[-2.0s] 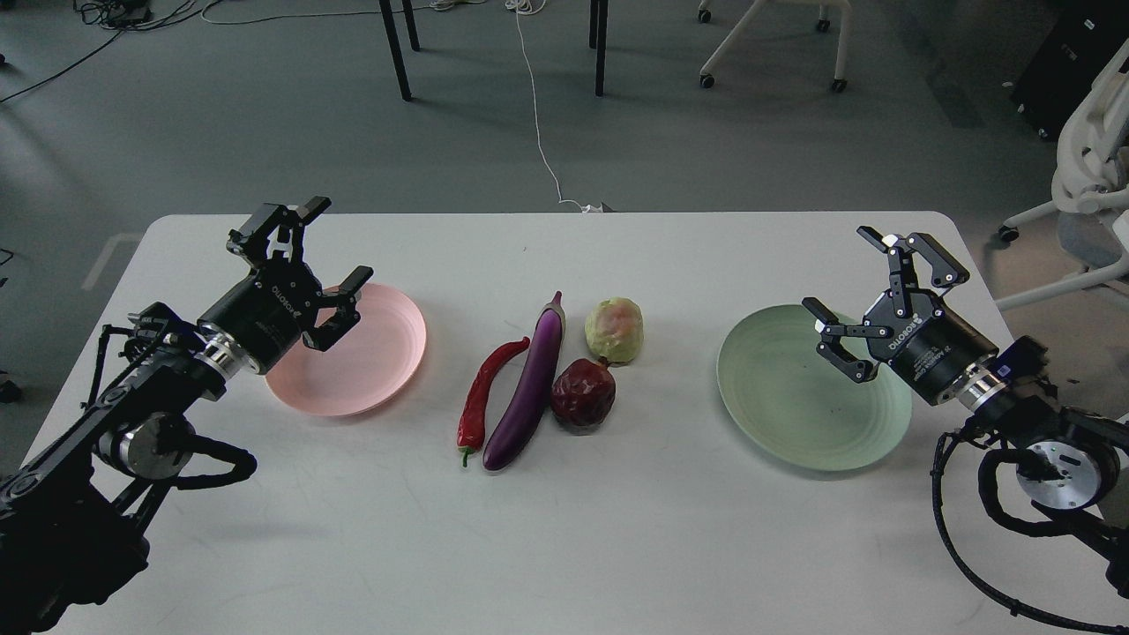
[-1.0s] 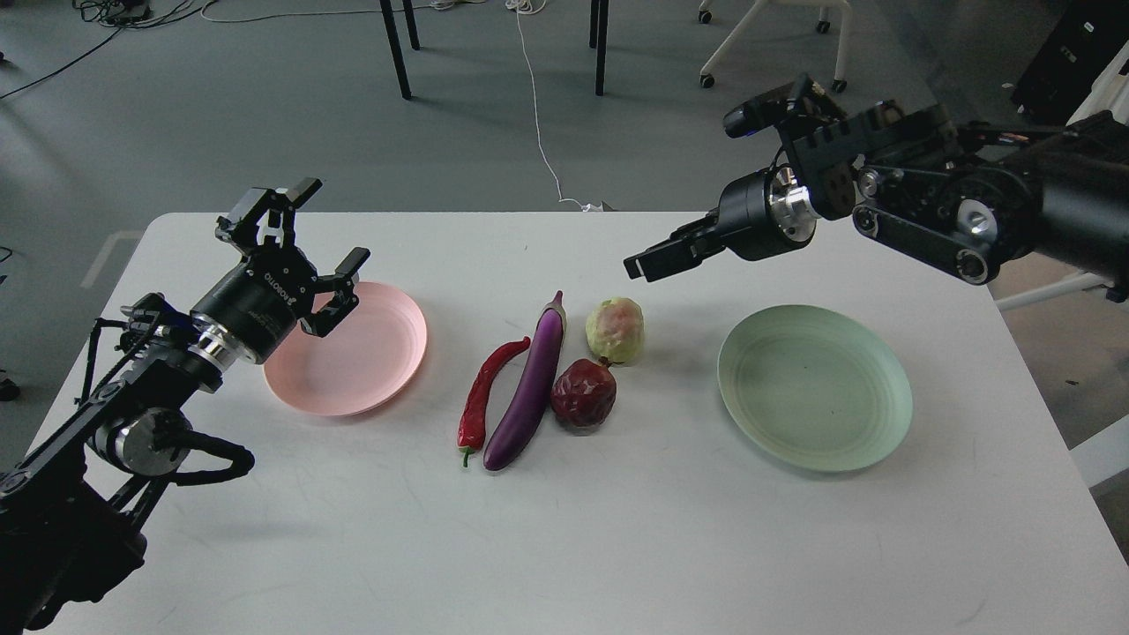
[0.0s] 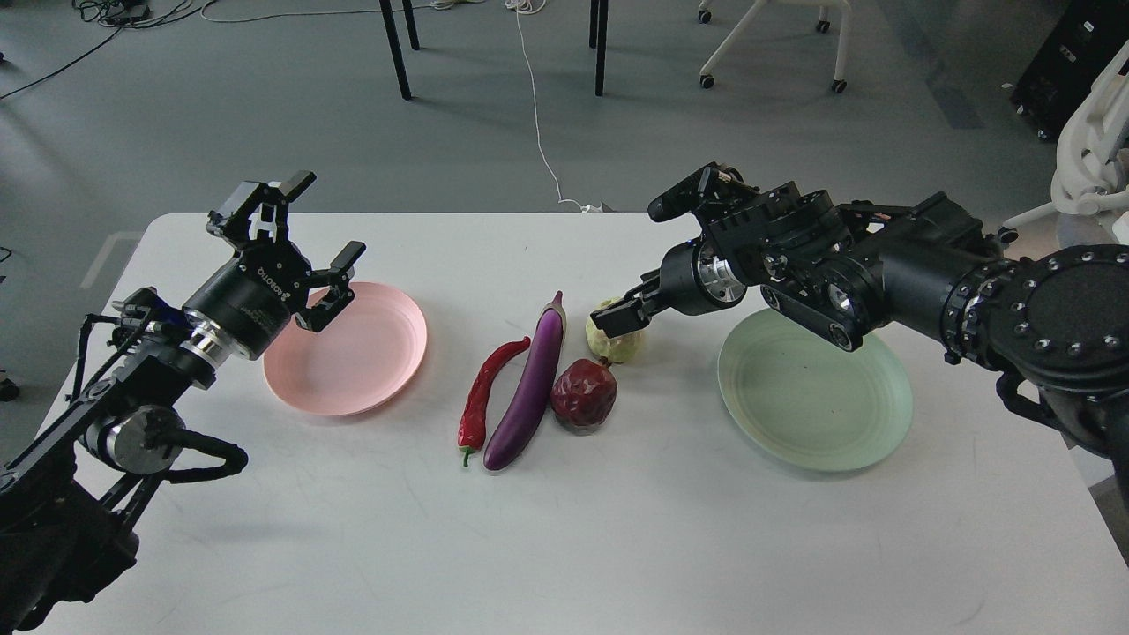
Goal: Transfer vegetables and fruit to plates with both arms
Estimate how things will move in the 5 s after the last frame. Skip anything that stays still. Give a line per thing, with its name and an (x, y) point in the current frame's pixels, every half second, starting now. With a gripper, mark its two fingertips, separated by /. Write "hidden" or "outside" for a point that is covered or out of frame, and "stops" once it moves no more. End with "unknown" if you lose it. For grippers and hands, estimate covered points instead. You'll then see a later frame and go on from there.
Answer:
yellow-green peach: (614, 330) (614, 330) (614, 330) (613, 327) (611, 312) (755, 312) (818, 338) (818, 341) (820, 340) hidden hidden
robot's right gripper: (599, 326)/(646, 292) (597, 334)/(643, 300) (605, 329)/(643, 305) (611, 327)/(630, 316) (594, 307)/(612, 294) (741, 286)/(758, 270) (811, 340)/(843, 315) (772, 319)/(817, 280) (620, 393)/(651, 340) (558, 415)/(584, 357) (561, 414)/(585, 355)

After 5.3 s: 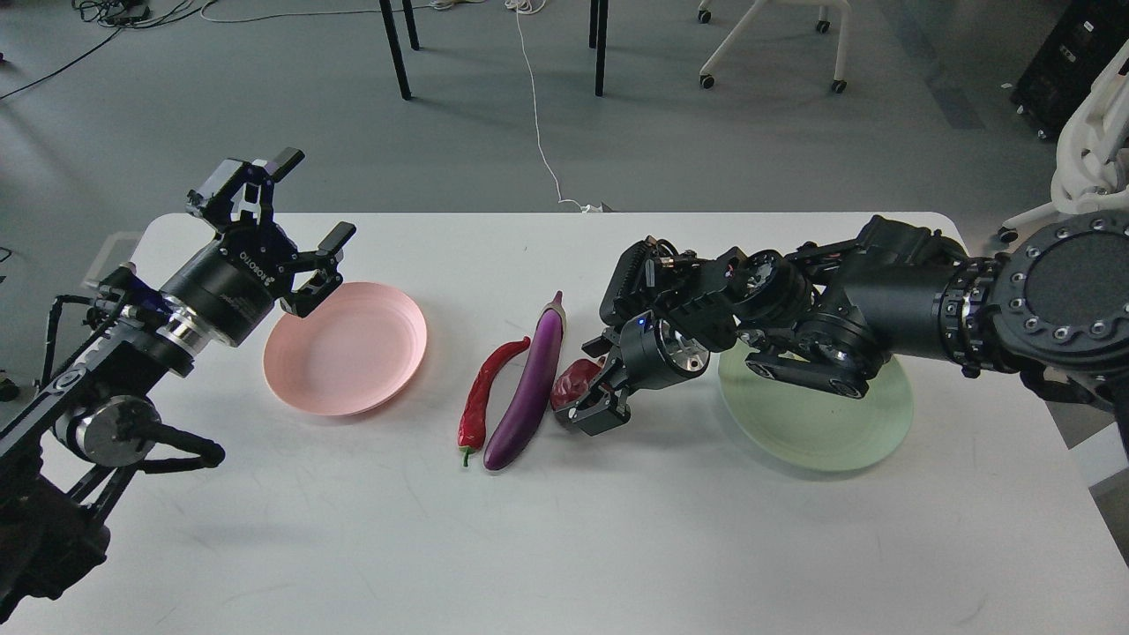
dark red pomegranate: (584, 393) (589, 381) (674, 381) (787, 385) (799, 409) stops
red chili pepper: (482, 393) (482, 393) (482, 393) (482, 393) (482, 393) (482, 393) (482, 393) (482, 393) (476, 393) (464, 366) (411, 327)
robot's left gripper: (303, 157)/(355, 226) (302, 157)/(354, 226) (307, 158)/(358, 227) (316, 159)/(366, 228) (303, 150)/(352, 220) (390, 188)/(398, 244) (557, 343)/(508, 313) (506, 372)/(468, 345) (494, 375)/(478, 364) (487, 372)/(483, 369) (396, 288)/(387, 284)
robot's right gripper: (564, 415)/(587, 361) (571, 403)/(581, 379) (708, 345)/(718, 319) (804, 403)/(826, 348) (756, 308)/(797, 267) (841, 144)/(806, 213) (941, 168)/(874, 233) stops

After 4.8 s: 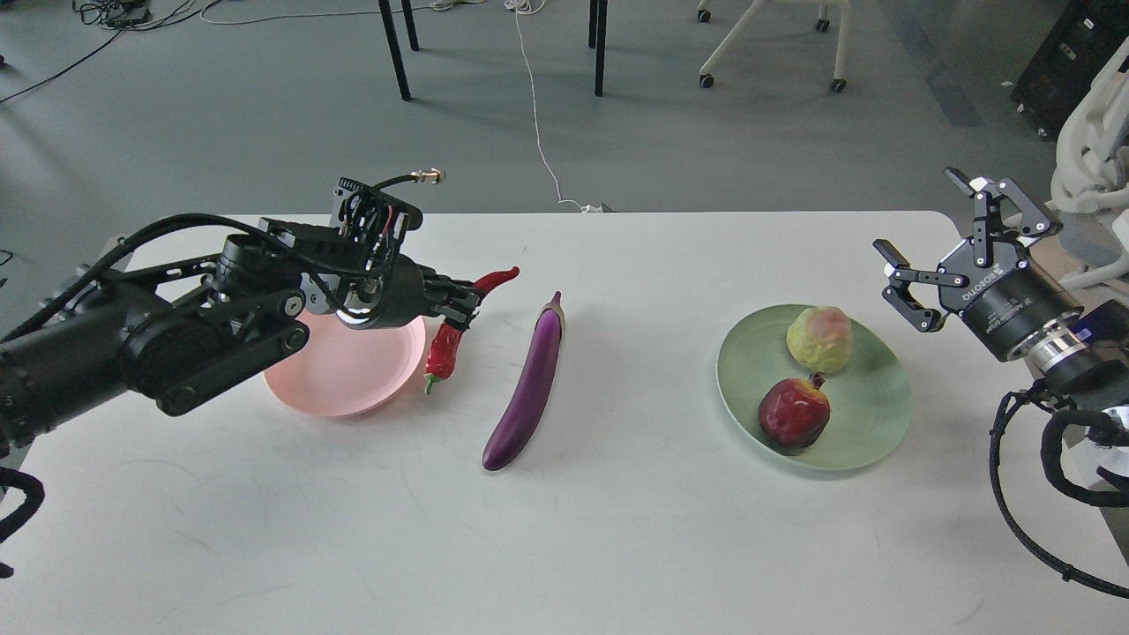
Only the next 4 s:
red chili pepper: (457, 321) (330, 339) (344, 353) hidden hidden hidden (345, 352) (357, 348) (373, 348)
purple eggplant: (529, 385) (529, 385) (529, 385) (529, 385) (496, 362) (450, 331) (341, 311) (331, 329) (331, 341)
robot's left gripper: (471, 302)/(465, 299) (360, 323)/(318, 308) (459, 295)/(407, 273) (576, 373)/(524, 348) (549, 393)/(514, 376) (523, 370)/(515, 367) (348, 314)/(336, 310) (341, 339)/(282, 323) (362, 261)/(301, 258)

